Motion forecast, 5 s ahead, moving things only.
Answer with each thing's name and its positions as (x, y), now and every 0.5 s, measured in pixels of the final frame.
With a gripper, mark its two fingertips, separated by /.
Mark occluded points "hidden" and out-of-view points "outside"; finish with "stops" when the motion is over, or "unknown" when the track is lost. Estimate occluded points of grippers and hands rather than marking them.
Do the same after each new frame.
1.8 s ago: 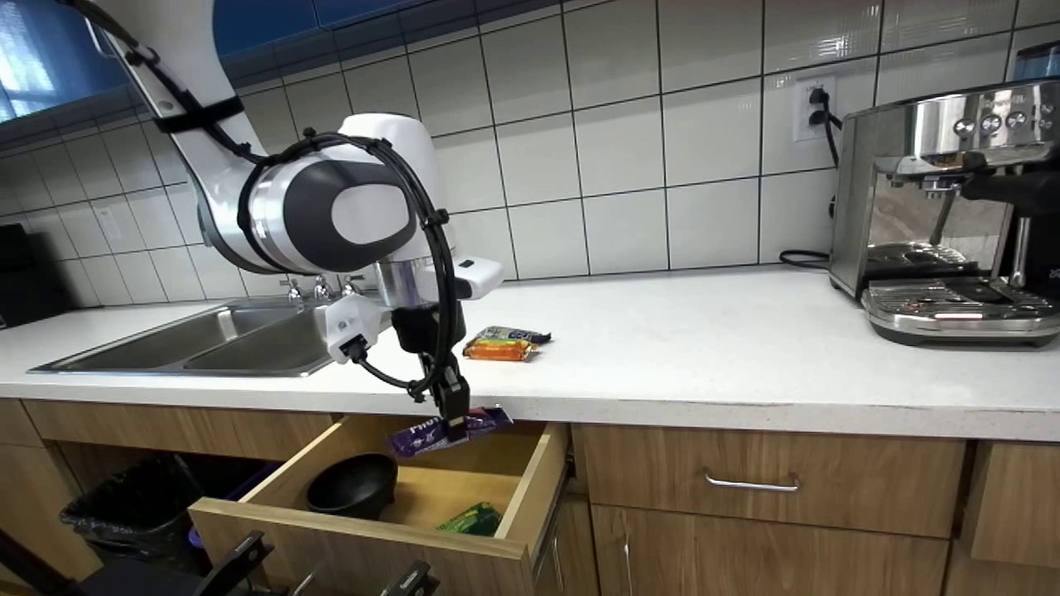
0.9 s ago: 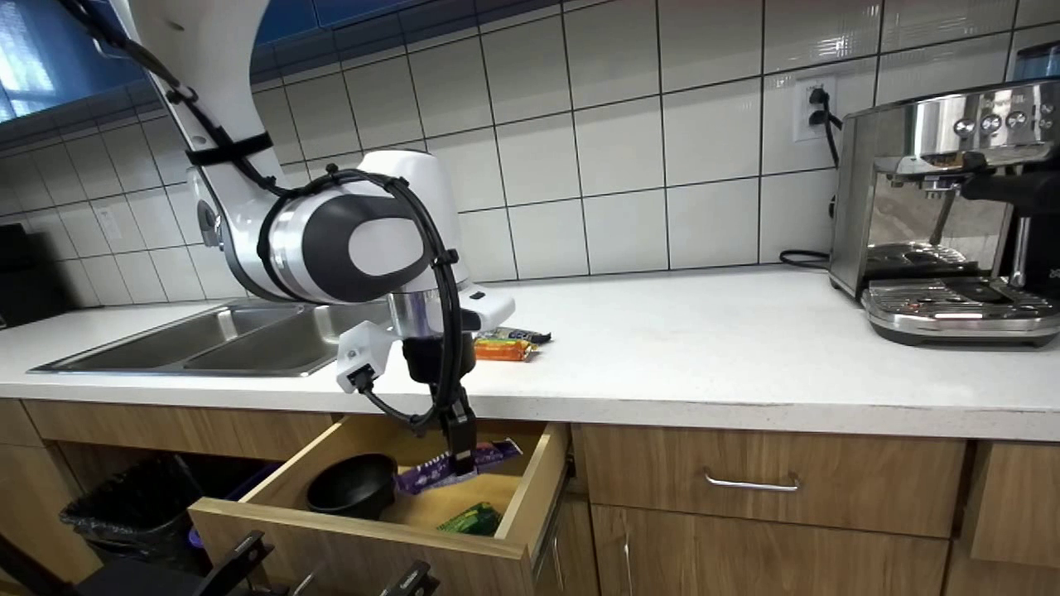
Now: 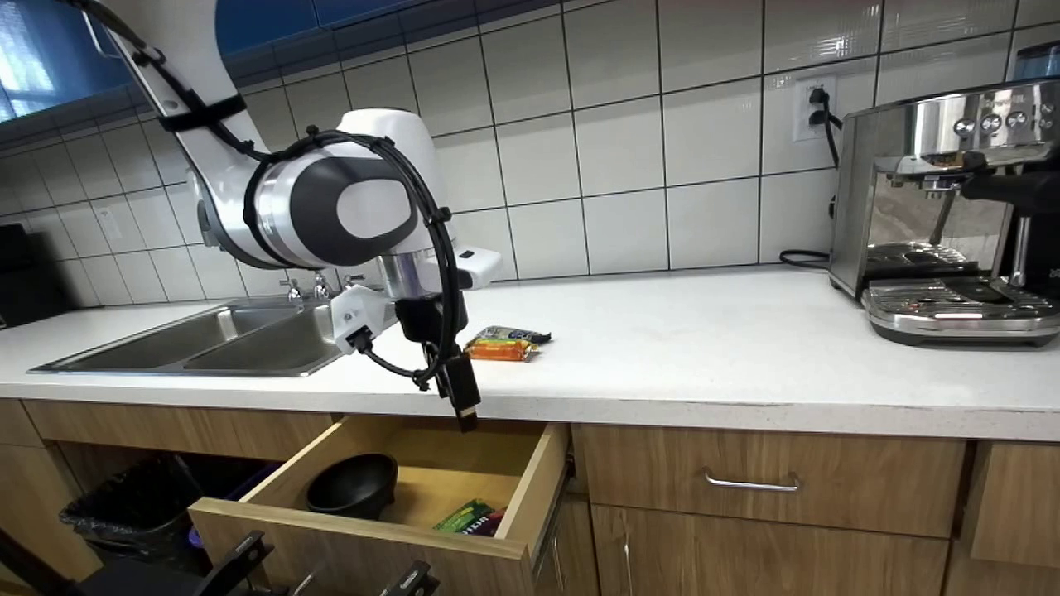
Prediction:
gripper: (471, 428)/(446, 398) (472, 394)/(448, 366) (481, 357)/(458, 331) (491, 332)/(468, 309) (503, 336)/(480, 315) (501, 343)/(482, 324) (508, 350)/(492, 330) (509, 355)/(494, 334) (507, 352)/(493, 331) (503, 347)/(490, 325) (497, 351)/(485, 329)

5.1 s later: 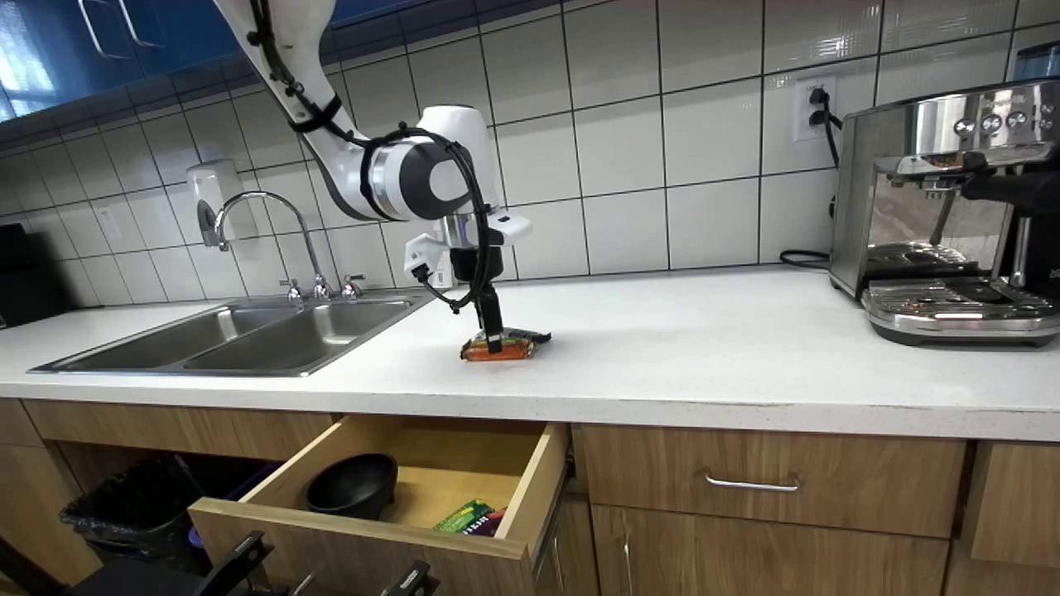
orange snack bar: (499, 349) (499, 349) (499, 349) (499, 349) (499, 349) (499, 349) (499, 349) (499, 349) (494, 346) (475, 346) (456, 361)
gripper: (497, 352)/(485, 330) (500, 355)/(488, 332) (501, 358)/(489, 336) (501, 362)/(490, 339) (504, 361)/(492, 338) (508, 361)/(496, 339) (511, 362)/(500, 342) (510, 359)/(505, 349) (506, 356)/(500, 346) (490, 354)/(483, 343) (470, 371)/(464, 358)

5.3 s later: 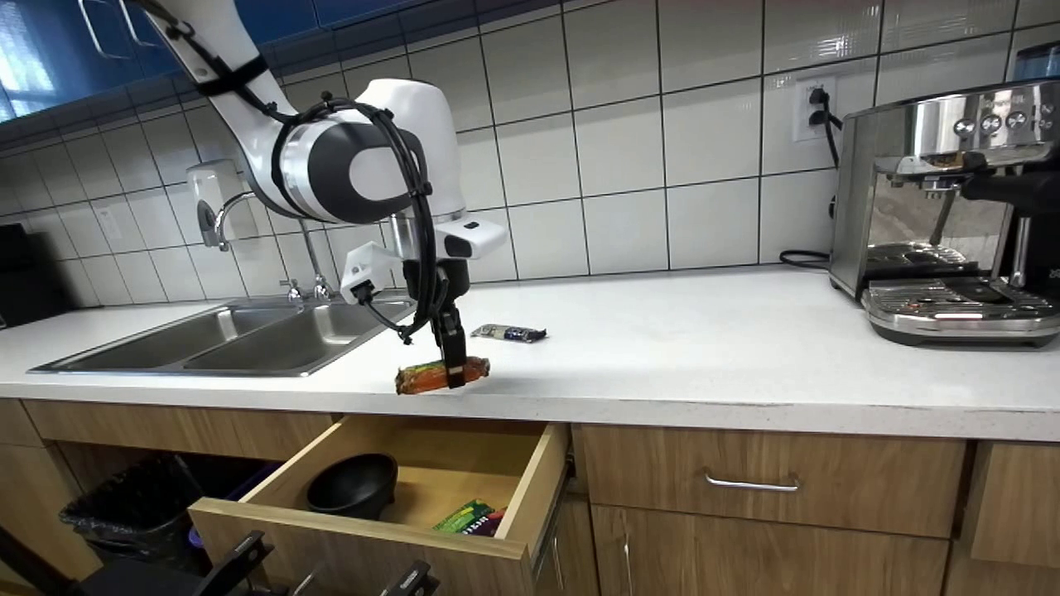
orange snack bar: (442, 376) (432, 399) (435, 419) (447, 431) (462, 436) (475, 460) (497, 493) stops
gripper: (458, 385)/(451, 371) (446, 412)/(440, 396) (451, 433)/(447, 415) (463, 445)/(459, 426) (478, 449)/(473, 431) (481, 462)/(473, 438) (482, 458)/(470, 423) (479, 430)/(466, 396) (475, 384)/(461, 350) (473, 357)/(459, 326) (486, 330)/(470, 302)

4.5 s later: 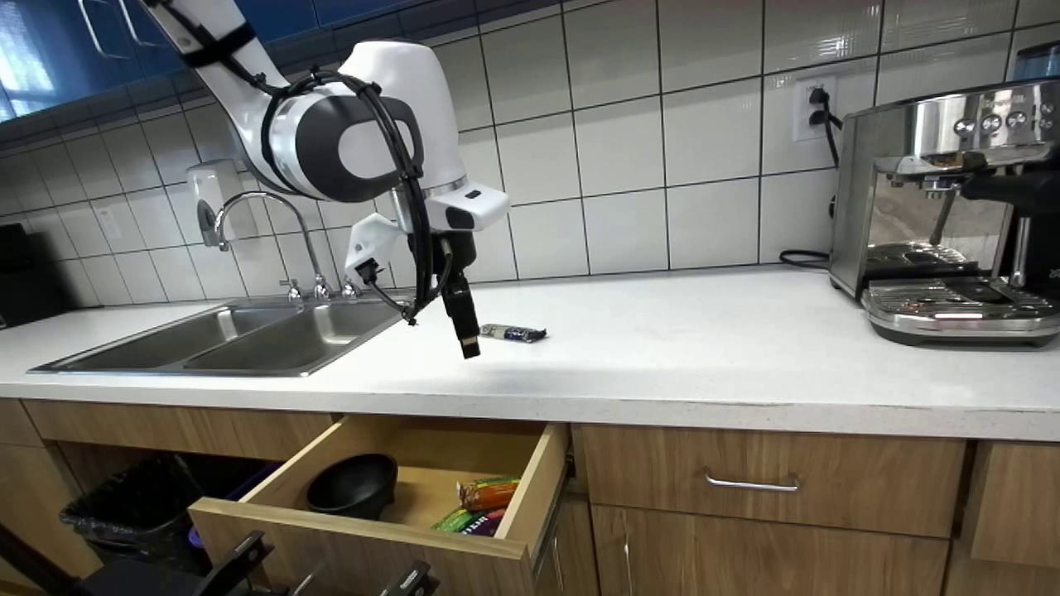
gripper: (474, 355)/(459, 324) (486, 329)/(471, 301) (494, 328)/(481, 302) (499, 325)/(490, 301) (506, 324)/(499, 302) (510, 330)/(505, 310) (514, 335)/(509, 316) (515, 334)/(511, 316) (515, 332)/(510, 313) (513, 332)/(508, 314) (511, 339)/(507, 321)

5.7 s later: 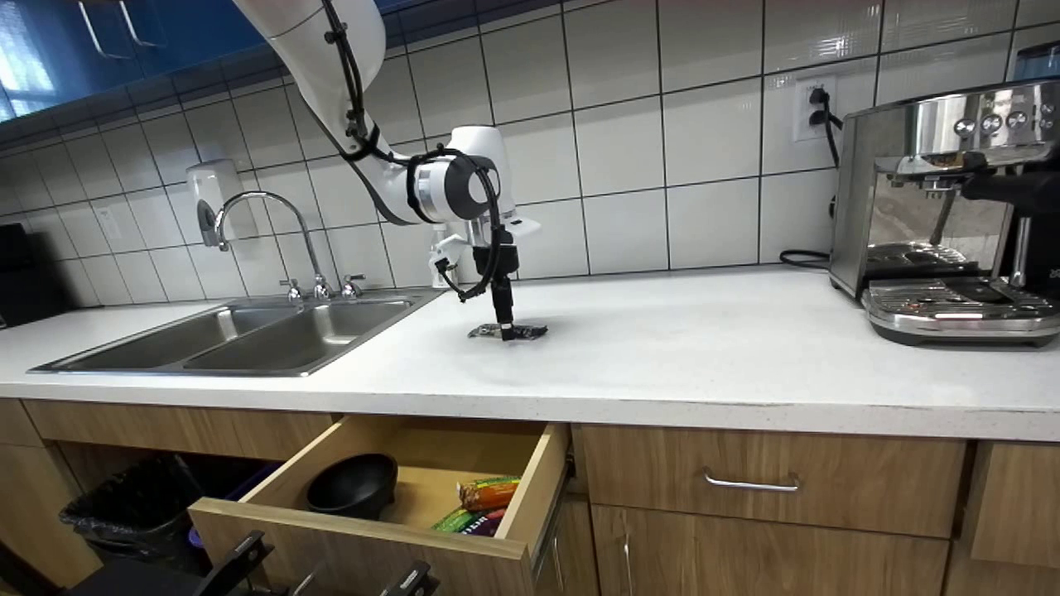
dark blue and silver snack bar: (508, 333) (508, 333) (506, 333) (504, 332) (500, 331) (489, 334) (477, 345) (460, 364) (440, 386) (426, 411) (429, 422)
gripper: (511, 340)/(507, 321) (511, 340)/(507, 322) (511, 340)/(509, 332) (512, 339)/(510, 333) (505, 339)/(504, 333) (496, 341)/(495, 334) (483, 353)/(482, 345) (467, 371)/(466, 363) (446, 396)/(445, 386) (431, 422)/(431, 411) (436, 430)/(436, 419)

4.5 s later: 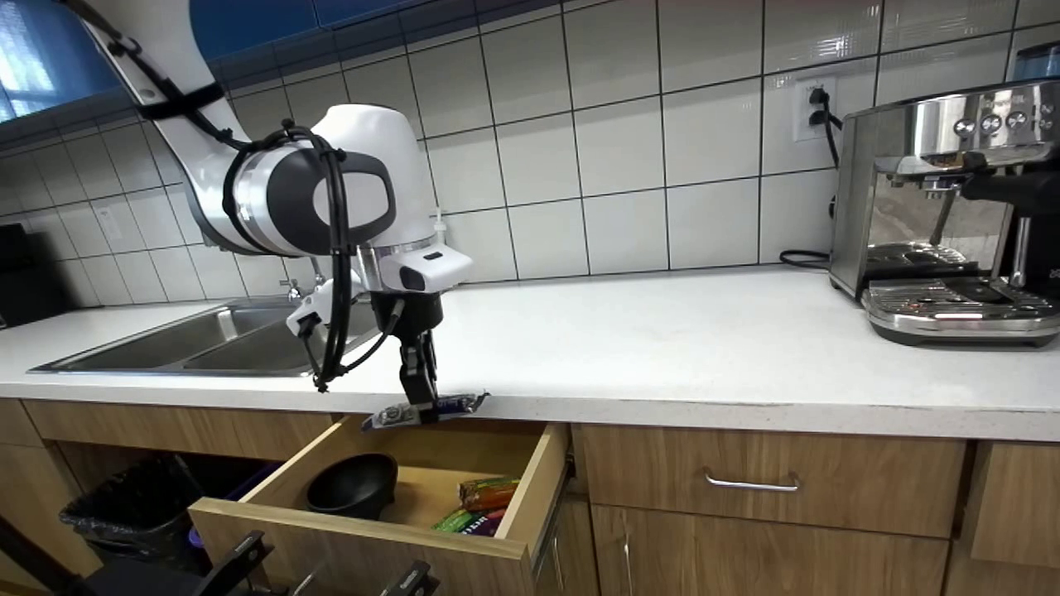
dark blue and silver snack bar: (426, 411) (428, 421) (431, 431) (431, 443) (438, 483) (444, 518) stops
gripper: (431, 421)/(431, 410) (435, 430)/(436, 418) (436, 442)/(437, 430) (438, 454)/(439, 442) (442, 462)/(442, 438) (441, 462)/(439, 426) (429, 460)/(417, 428) (414, 467)/(394, 441) (402, 488)/(375, 465) (389, 508)/(358, 489) (385, 531)/(349, 515)

